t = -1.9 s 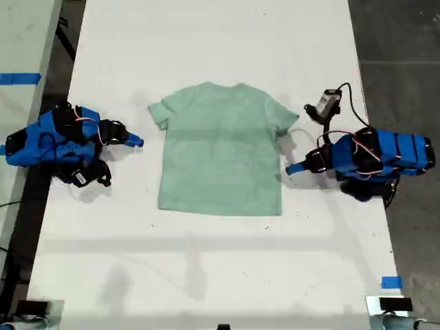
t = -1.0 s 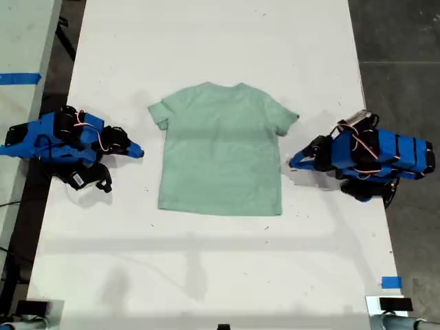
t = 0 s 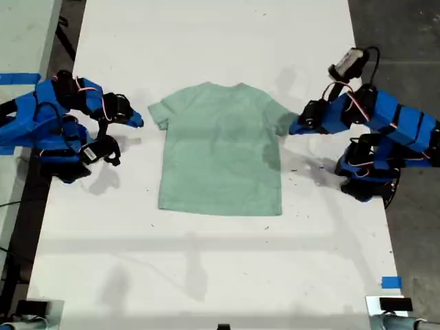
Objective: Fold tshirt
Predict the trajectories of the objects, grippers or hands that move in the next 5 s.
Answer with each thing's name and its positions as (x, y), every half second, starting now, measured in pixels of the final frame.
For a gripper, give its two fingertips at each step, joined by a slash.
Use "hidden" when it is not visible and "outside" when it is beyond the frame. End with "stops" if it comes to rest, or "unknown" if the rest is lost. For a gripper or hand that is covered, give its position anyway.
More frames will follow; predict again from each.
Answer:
mint green t-shirt: (222, 149) (222, 149) (222, 149) (224, 149) (229, 150) (221, 152) (218, 152) (218, 152) (218, 152) (216, 150) (213, 148)
left gripper: (143, 124)/(140, 126) (147, 95)/(143, 96) (148, 97)/(144, 98) (150, 99)/(144, 100) (149, 100)/(144, 100) (149, 100)/(144, 102) (150, 101)/(144, 103) (163, 101)/(144, 103) (178, 101)/(149, 101) (187, 99)/(161, 100) (192, 98)/(176, 98)
right gripper: (289, 131)/(292, 133) (297, 100)/(300, 101) (285, 107)/(303, 112) (280, 116)/(302, 122) (290, 121)/(294, 121) (250, 109)/(253, 110) (216, 109)/(242, 117) (230, 101)/(263, 112) (243, 101)/(274, 113) (250, 105)/(280, 117) (255, 108)/(284, 120)

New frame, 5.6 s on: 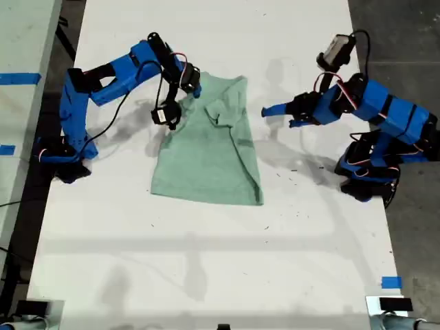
mint green t-shirt: (209, 145) (210, 146) (210, 146) (210, 146) (210, 146) (210, 146) (219, 146) (217, 146) (210, 145) stops
left gripper: (198, 96)/(195, 96) (211, 110)/(200, 109) (181, 122)/(164, 119) (153, 152)/(140, 150) (165, 158)/(141, 154) (167, 159)/(142, 156) (167, 161)/(143, 157) (167, 162)/(144, 158) (168, 162)/(144, 158) (169, 163)/(145, 159) (177, 168)/(152, 164)
right gripper: (262, 113)/(289, 124) (262, 116)/(289, 128) (268, 133)/(292, 140) (271, 159)/(293, 161) (258, 177)/(285, 176) (251, 188)/(277, 185) (265, 187)/(273, 187) (249, 185)/(259, 186) (208, 183)/(235, 186) (212, 171)/(239, 172) (234, 168)/(259, 168)

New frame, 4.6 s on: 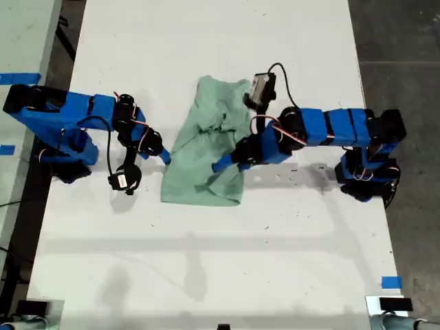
left gripper: (169, 163)/(146, 159) (179, 170)/(153, 166) (173, 168)/(158, 166) (168, 166)/(164, 166) (208, 171)/(199, 171) (198, 166)/(168, 164) (155, 161)/(128, 162) (146, 164)/(119, 166) (195, 180)/(165, 175) (193, 185)/(170, 181) (187, 185)/(177, 183)
right gripper: (213, 168)/(240, 168) (239, 168)/(263, 168) (244, 169)/(267, 170) (249, 170)/(270, 171) (251, 170)/(271, 172) (258, 172)/(277, 174) (269, 173)/(291, 175) (278, 173)/(301, 176) (221, 192)/(249, 190) (202, 198)/(228, 195) (206, 196)/(218, 195)

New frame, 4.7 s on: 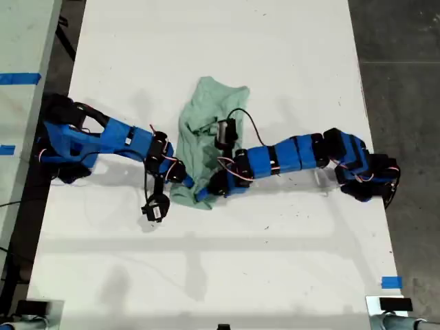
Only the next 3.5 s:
mint green t-shirt: (209, 142) (208, 141) (210, 169) (212, 173) (217, 144) stops
left gripper: (191, 185)/(172, 182) (184, 185)/(180, 184) (181, 217)/(178, 216) (197, 212)/(193, 212) (204, 119)/(201, 119) (205, 112)/(193, 111) (197, 111)/(178, 107) (159, 128)/(140, 122)
right gripper: (197, 198)/(223, 195) (211, 194)/(214, 195) (226, 223)/(229, 225) (229, 213)/(232, 215) (243, 131)/(246, 133) (236, 126)/(254, 126) (239, 126)/(266, 125) (272, 139)/(292, 142)

